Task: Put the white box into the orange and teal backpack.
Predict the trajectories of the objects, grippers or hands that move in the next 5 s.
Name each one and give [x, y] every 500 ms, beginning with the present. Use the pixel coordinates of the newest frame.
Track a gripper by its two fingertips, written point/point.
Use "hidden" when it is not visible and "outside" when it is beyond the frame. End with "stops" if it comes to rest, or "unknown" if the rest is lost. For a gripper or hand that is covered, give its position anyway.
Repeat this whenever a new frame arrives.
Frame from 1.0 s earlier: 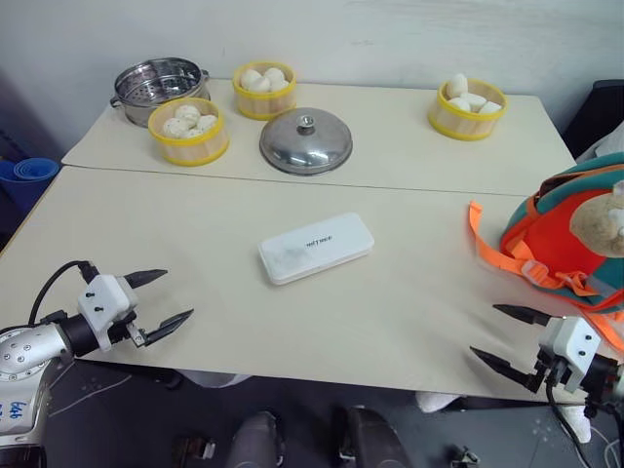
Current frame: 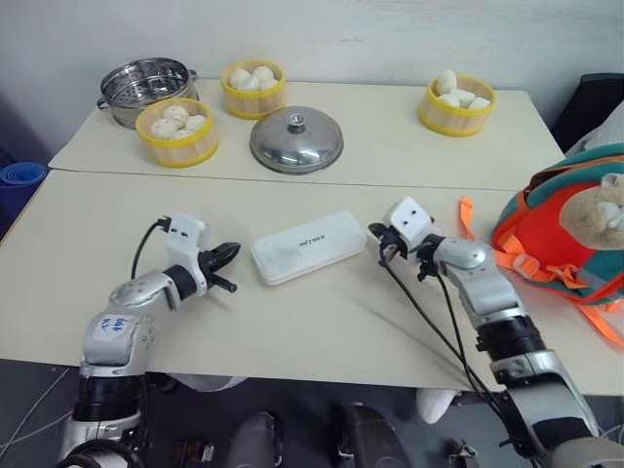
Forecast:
white box: [311, 247] [322, 266] [336, 290] [341, 299] [340, 299] [339, 299] [338, 303] [327, 292] [316, 281] [260, 259] [238, 224]
orange and teal backpack: [577, 232] [577, 232] [577, 232] [577, 232] [577, 232] [577, 232] [577, 232] [570, 227] [563, 222] [507, 232] [481, 259]
plush hamster zipper charm: [605, 218] [605, 218] [605, 218] [605, 218] [605, 218] [605, 218] [605, 218] [561, 203] [518, 188] [412, 195] [427, 254]
left gripper: [238, 245]/[241, 247] [256, 265]/[259, 267] [265, 284]/[268, 287] [264, 302]/[272, 295] [289, 297]/[303, 282] [308, 300]/[318, 287] [300, 311]/[305, 307] [289, 302]/[294, 298] [278, 294]/[282, 289] [233, 274]/[237, 270] [213, 242]/[216, 239]
right gripper: [371, 225]/[369, 228] [383, 253]/[382, 256] [407, 290]/[405, 293] [419, 301]/[417, 303] [405, 298]/[403, 300] [430, 306]/[422, 314] [506, 331]/[479, 350] [494, 293]/[474, 307] [482, 256]/[469, 264] [396, 260]/[385, 267] [450, 312]/[442, 323]

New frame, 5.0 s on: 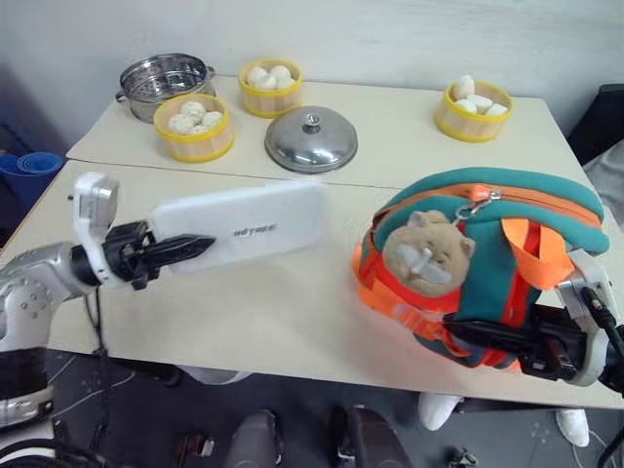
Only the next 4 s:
white box: [238, 224] [352, 227] [434, 217] [476, 237] hidden hidden hidden hidden hidden
orange and teal backpack: [481, 259] [486, 265] [501, 259] [495, 255] [492, 237] [488, 239] [476, 244] [464, 235] [470, 228]
plush hamster zipper charm: [427, 254] [508, 297] [478, 272] [459, 262] [444, 232] [440, 236] [380, 187] [327, 200] [338, 229]
left gripper: [213, 242]/[216, 239] [302, 237]/[307, 238] [408, 216]/[411, 224] [462, 217]/[458, 232] [349, 213]/[336, 265] [432, 204]/[426, 258] [375, 157]/[379, 189] [323, 178]/[326, 202] [331, 211]/[335, 238]
right gripper: [450, 312]/[442, 323] [456, 324]/[449, 334] [465, 321]/[457, 331] [449, 314]/[441, 324] [439, 279]/[429, 288] [434, 282]/[425, 291] [445, 283]/[436, 291] [452, 273]/[443, 281] [452, 263]/[441, 271]

